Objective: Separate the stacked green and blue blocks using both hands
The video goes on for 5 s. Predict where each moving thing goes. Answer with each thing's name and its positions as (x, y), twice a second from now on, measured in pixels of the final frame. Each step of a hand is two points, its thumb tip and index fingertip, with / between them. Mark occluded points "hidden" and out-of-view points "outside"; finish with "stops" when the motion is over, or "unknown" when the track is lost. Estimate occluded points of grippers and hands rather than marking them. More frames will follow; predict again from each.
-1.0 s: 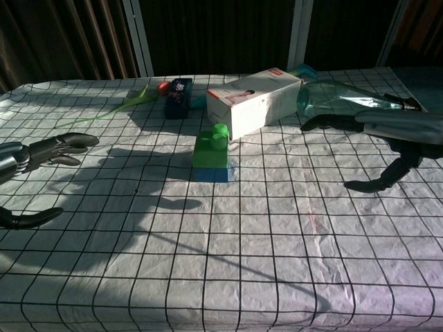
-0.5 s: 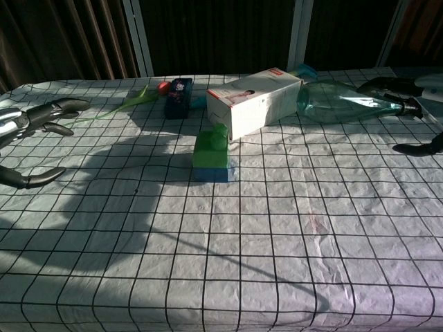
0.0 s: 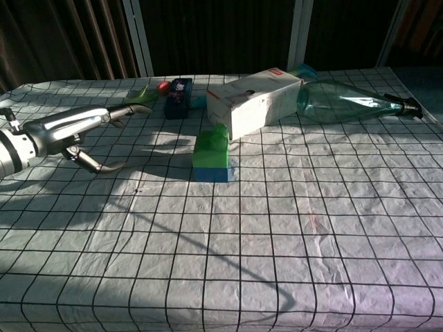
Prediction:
green toy block: (211, 147) (211, 147) (212, 148) (215, 150) (208, 132) (187, 84) (183, 66) (181, 61) (183, 63) (179, 51) (167, 34)
blue toy block: (212, 164) (212, 164) (212, 165) (215, 169) (212, 155) (199, 109) (198, 93) (197, 89) (199, 90) (194, 87) (215, 75)
left robot hand: (125, 164)/(152, 111) (173, 173)/(199, 117) (205, 169)/(224, 116) (219, 164)/(232, 129) (213, 146)/(225, 108) (192, 95)/(199, 53) (186, 75)/(192, 31) (184, 70)/(190, 25) (188, 72)/(193, 26) (183, 59)/(187, 12) (170, 35)/(168, 0)
right robot hand: outside outside outside outside outside (348, 90)/(326, 47) (272, 82)/(249, 39) (235, 93)/(216, 50) (213, 96)/(208, 55) (205, 95)/(206, 53) (230, 91)/(233, 50)

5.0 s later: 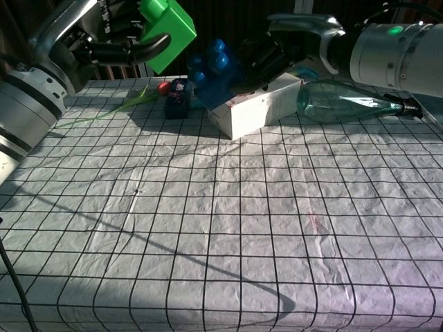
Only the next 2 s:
green toy block: (167, 34) (113, 63) (96, 145) (116, 164) (120, 167)
blue toy block: (215, 75) (281, 124) (313, 149) (310, 156) (316, 156)
left robot hand: (170, 35)/(168, 0) (115, 73)/(121, 27) (93, 152)/(102, 115) (93, 171)/(102, 113) outside
right robot hand: (230, 91)/(233, 50) (294, 134)/(284, 99) (329, 157)/(312, 121) (351, 154)/(321, 103) (414, 124)/(374, 62)

